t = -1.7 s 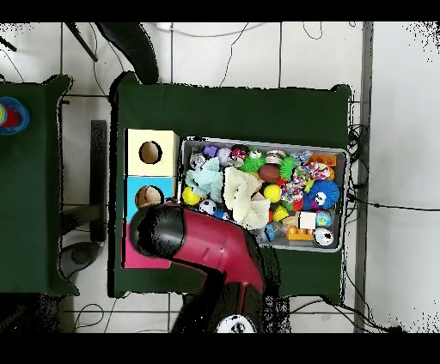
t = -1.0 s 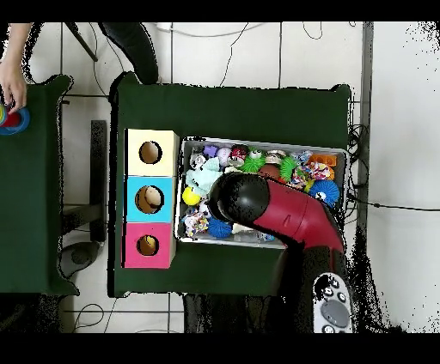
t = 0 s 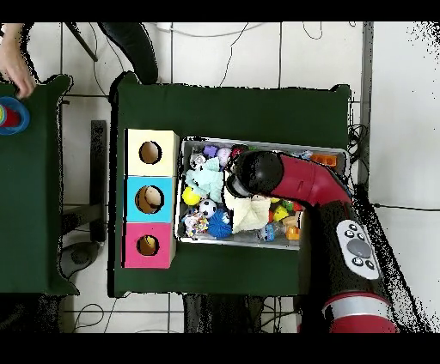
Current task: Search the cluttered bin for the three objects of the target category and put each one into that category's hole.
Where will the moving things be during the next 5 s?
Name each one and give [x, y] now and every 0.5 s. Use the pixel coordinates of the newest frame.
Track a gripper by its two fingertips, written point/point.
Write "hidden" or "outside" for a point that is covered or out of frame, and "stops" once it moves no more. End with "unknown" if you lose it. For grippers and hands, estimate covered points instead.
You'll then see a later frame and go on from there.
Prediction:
gripper: [239, 170]/[250, 178] [247, 169]/[258, 176] [246, 170]/[258, 177] [252, 170]/[264, 177] [251, 169]/[262, 176] [251, 168]/[263, 174] [255, 168]/[269, 174] [257, 163]/[271, 170] [271, 159]/[284, 166] [274, 146]/[286, 152] [272, 143]/[284, 148]

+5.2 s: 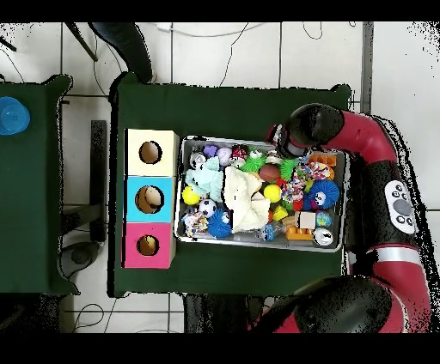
green spiky ball: [288, 168] [288, 168] hidden hidden hidden [288, 168] [291, 167] [290, 166] [287, 165] [276, 163] [260, 161]
brown toy football: [269, 172] [269, 172] hidden hidden [269, 172] [269, 172] [269, 172] [269, 172] [267, 172] [260, 172] hidden
gripper: [273, 143]/[284, 148] [280, 147]/[280, 147] [258, 152]/[260, 152] [249, 153]/[262, 154] [278, 157]/[291, 160] [294, 159]/[306, 161] [294, 166]/[306, 166] [294, 166]/[301, 166] [294, 163]/[294, 163] [284, 162]/[284, 161] [270, 160]/[270, 160]

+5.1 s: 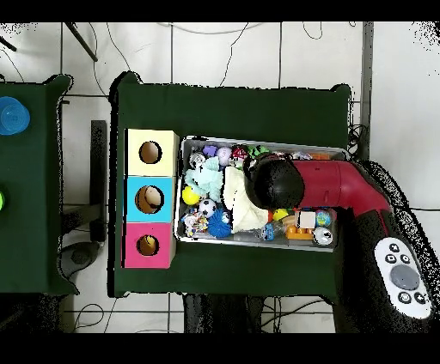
green spiky ball: [257, 161] [248, 174] [245, 177] stops
gripper: [268, 161]/[269, 161] [259, 174]/[274, 173] [274, 180]/[289, 180] [300, 179]/[314, 182] [307, 173]/[321, 176] [302, 161]/[316, 164] [296, 144]/[310, 146] [293, 132]/[307, 134] [293, 134]/[307, 136] [293, 142]/[306, 144] [306, 147]/[319, 149]

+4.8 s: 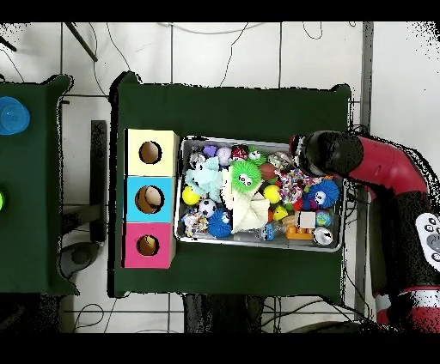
crumpled silver wrapper: hidden [300, 159] [291, 162] [284, 166] [282, 172] stops
gripper: [299, 145]/[312, 147] [313, 152]/[326, 155] [309, 160]/[322, 162] [299, 162]/[311, 163] [289, 166]/[302, 167] [290, 166]/[302, 167] [296, 165]/[296, 165] [294, 166]/[294, 166] [277, 174]/[277, 174] [262, 174]/[277, 175] [270, 178]/[285, 180]

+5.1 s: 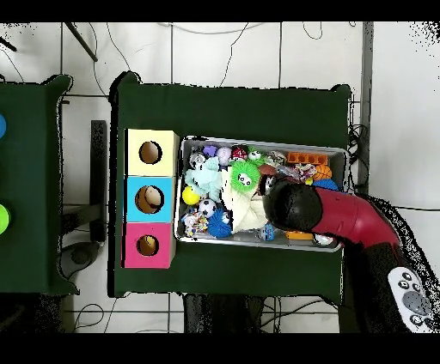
gripper: [272, 180]/[287, 181] [281, 181]/[295, 183] [299, 170]/[312, 173] [309, 161]/[321, 165] [298, 165]/[310, 168] [300, 167]/[310, 169] [303, 168]/[303, 168] [301, 164]/[301, 164] [292, 161]/[292, 161] [283, 153]/[288, 153] [280, 150]/[296, 152]

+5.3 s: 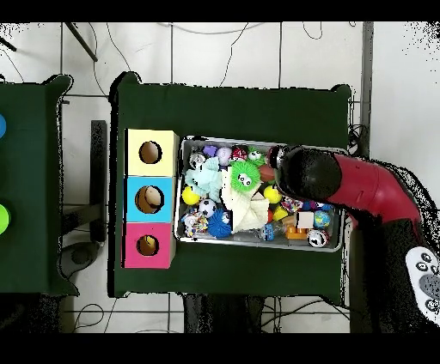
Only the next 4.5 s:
multicoloured crumpled paper: [291, 198] [291, 198] [291, 198] [291, 198] [291, 198] [293, 196] [292, 195] [285, 196] [275, 197] [266, 200]
crumpled silver wrapper: hidden hidden [284, 172] [285, 172] [286, 172] [291, 165] [292, 161] [290, 161] stops
gripper: [285, 154]/[300, 156] [287, 160]/[302, 162] [296, 164]/[310, 167] [301, 178]/[314, 181] [298, 189]/[311, 191] [302, 182]/[315, 184] [305, 179]/[311, 180] [303, 180]/[309, 181] [293, 196]/[299, 196] [286, 193]/[294, 193]

